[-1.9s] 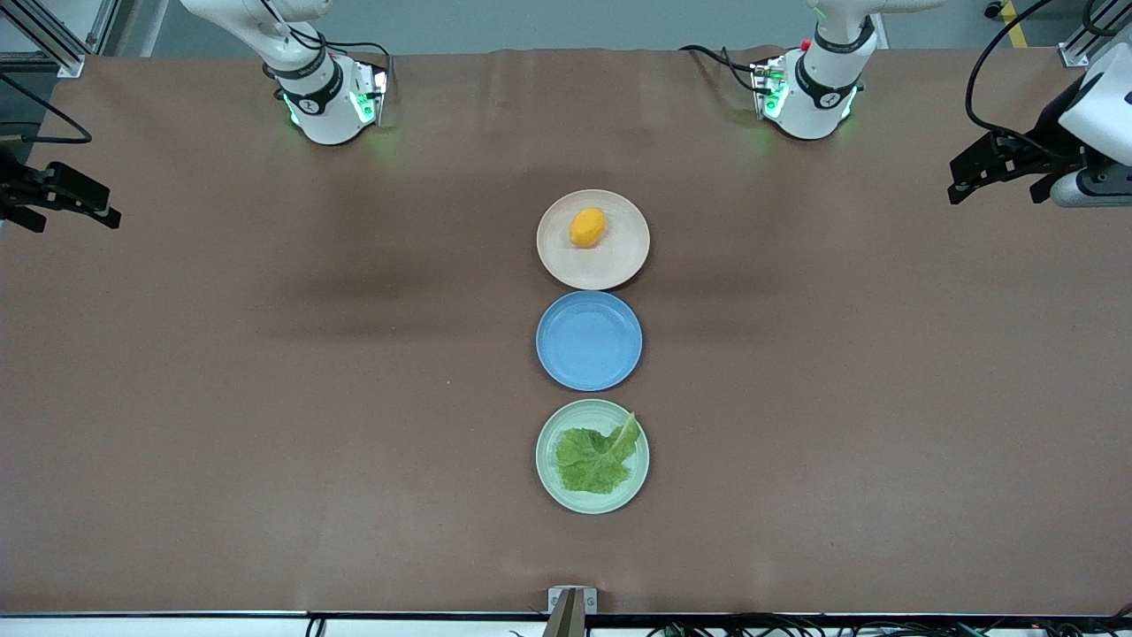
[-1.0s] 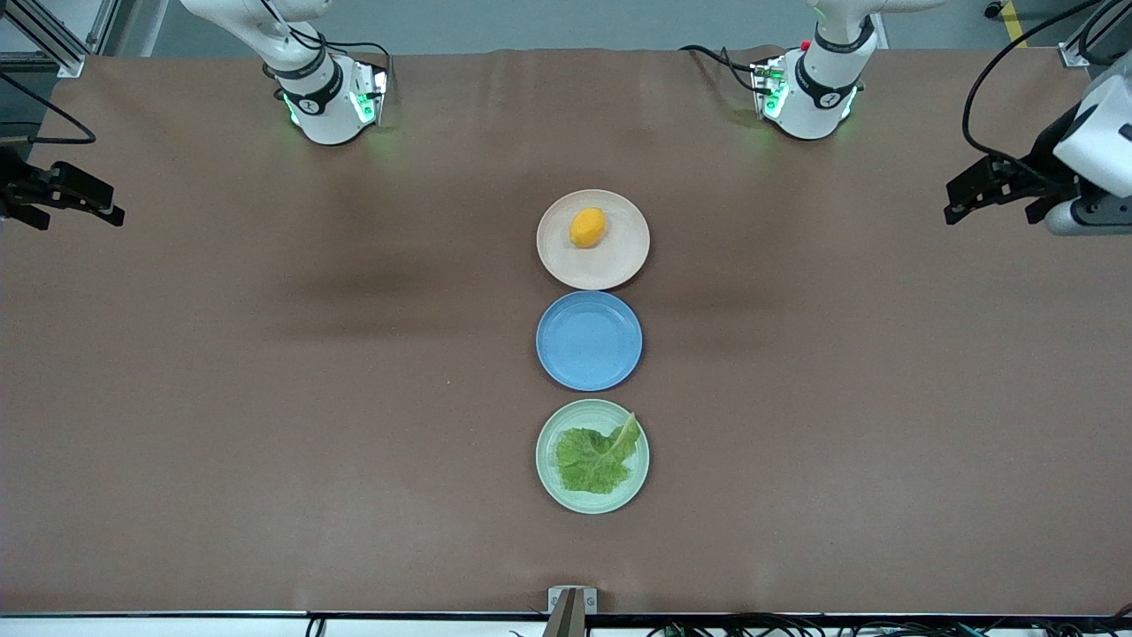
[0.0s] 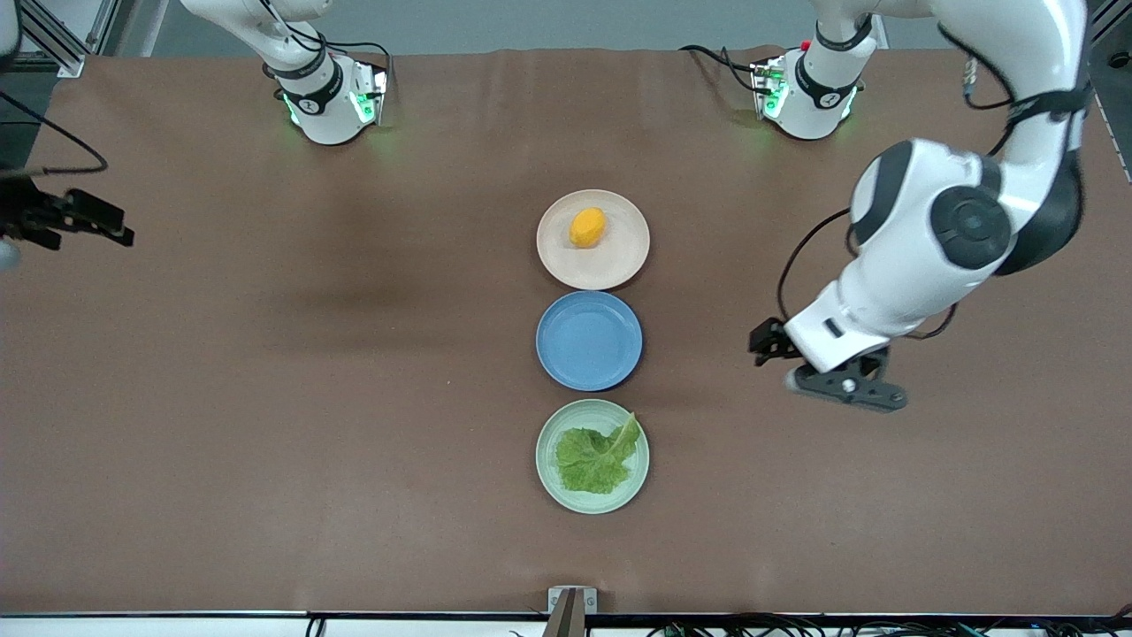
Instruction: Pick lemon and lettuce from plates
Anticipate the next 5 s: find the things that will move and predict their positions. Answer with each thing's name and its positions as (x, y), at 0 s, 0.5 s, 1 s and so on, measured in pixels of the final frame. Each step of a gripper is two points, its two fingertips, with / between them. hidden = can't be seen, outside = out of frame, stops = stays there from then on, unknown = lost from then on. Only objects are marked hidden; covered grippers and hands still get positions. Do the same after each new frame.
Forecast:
yellow lemon: (587, 227) (587, 227) (587, 227) (587, 227) (587, 227) (587, 227) (587, 227) (589, 228) (531, 259) (427, 316) (326, 358)
green lettuce leaf: (596, 457) (596, 457) (596, 457) (596, 457) (596, 457) (594, 458) (589, 458) (591, 474) (674, 464) (770, 434) (822, 409)
robot's left gripper: (759, 362)/(820, 376) (673, 410)/(728, 426) (615, 420)/(658, 438) (596, 427)/(628, 446) (600, 428)/(628, 445) (610, 434)/(628, 446) (615, 440)/(618, 442) (617, 453)/(619, 454) (680, 449)/(682, 450) (797, 402)/(800, 403) (846, 378)/(848, 379)
robot's right gripper: (64, 246)/(131, 242) (138, 286)/(196, 290) (312, 258)/(367, 278) (492, 222)/(536, 248) (548, 216)/(585, 242) (569, 217)/(604, 240) (570, 220)/(605, 243) (579, 220)/(602, 234) (540, 244)/(567, 256) (411, 310)/(442, 316) (309, 353)/(339, 352)

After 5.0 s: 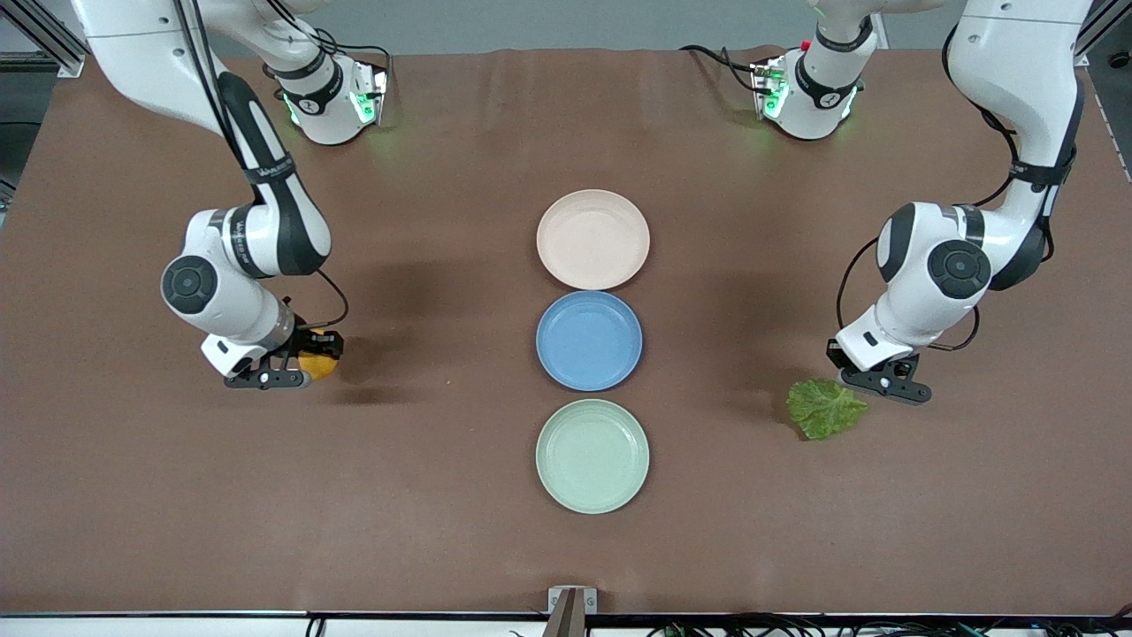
robot's left gripper: (847, 377)/(849, 378) (843, 373)/(846, 374) (827, 370)/(853, 377) (839, 366)/(895, 378) (890, 337)/(955, 344) (938, 296)/(1015, 300) (970, 280)/(1055, 282) (956, 270)/(1037, 272) (975, 261)/(1055, 261) (975, 242)/(1054, 236) (965, 212)/(1044, 207)
robot's right gripper: (305, 355)/(335, 354) (291, 366)/(320, 364) (291, 368)/(320, 365) (299, 365)/(327, 362) (291, 368)/(335, 362) (208, 361)/(261, 357) (109, 325)/(170, 324) (79, 327)/(145, 326) (75, 305)/(141, 304) (70, 281)/(136, 280) (69, 266)/(135, 264)

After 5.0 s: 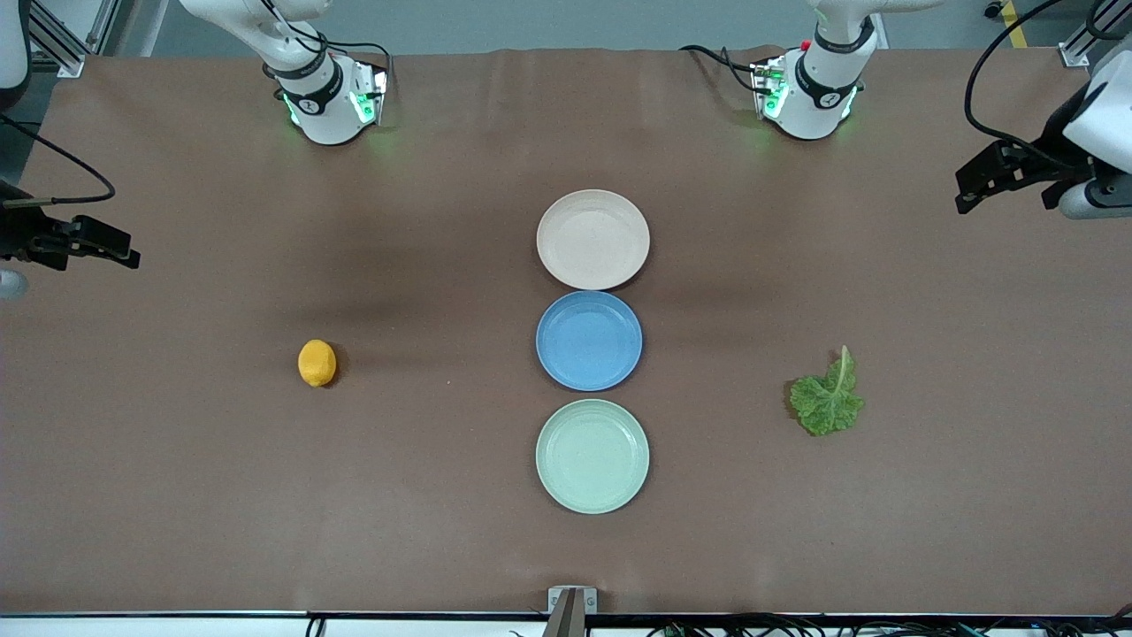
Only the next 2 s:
robot's right gripper: (68, 264)/(135, 262) (69, 259)/(135, 256) (53, 240)/(122, 238) (63, 239)/(131, 236) (67, 232)/(135, 228)

